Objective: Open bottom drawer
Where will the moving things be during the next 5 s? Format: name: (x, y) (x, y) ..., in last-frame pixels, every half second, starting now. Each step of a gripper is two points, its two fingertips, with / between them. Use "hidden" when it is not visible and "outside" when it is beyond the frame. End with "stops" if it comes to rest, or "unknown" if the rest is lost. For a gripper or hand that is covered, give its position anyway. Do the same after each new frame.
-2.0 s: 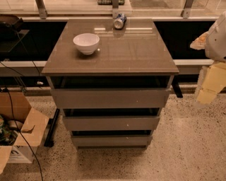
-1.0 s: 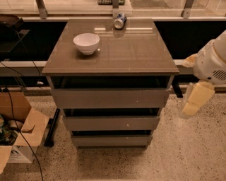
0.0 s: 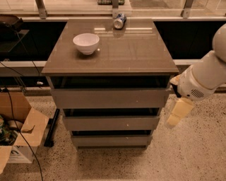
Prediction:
robot gripper with yellow fingers: (169, 126)/(171, 81) (155, 131)/(160, 92) (141, 136)/(150, 103) (138, 139)/(148, 111) (135, 143)/(146, 116) (131, 150)/(143, 126) (129, 154)/(143, 135) (127, 155)/(142, 138) (124, 155)/(138, 138) (120, 152)/(134, 136) (118, 148)/(129, 135)

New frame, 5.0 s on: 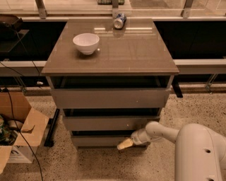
gray cabinet drawer: (111, 139) (111, 139) (111, 139) (111, 140) (111, 142) (111, 144) (111, 144) (111, 144) (111, 146) (111, 148) (111, 150)
robot gripper with yellow fingers: (118, 148)/(129, 135) (119, 145)/(129, 134) (119, 144)/(129, 134) (121, 144)/(129, 135) (121, 145)/(127, 137) (119, 147)/(127, 139) (118, 147)/(128, 138) (120, 152)/(129, 140) (123, 155)/(130, 144) (126, 158)/(130, 148) (126, 162)/(131, 152)

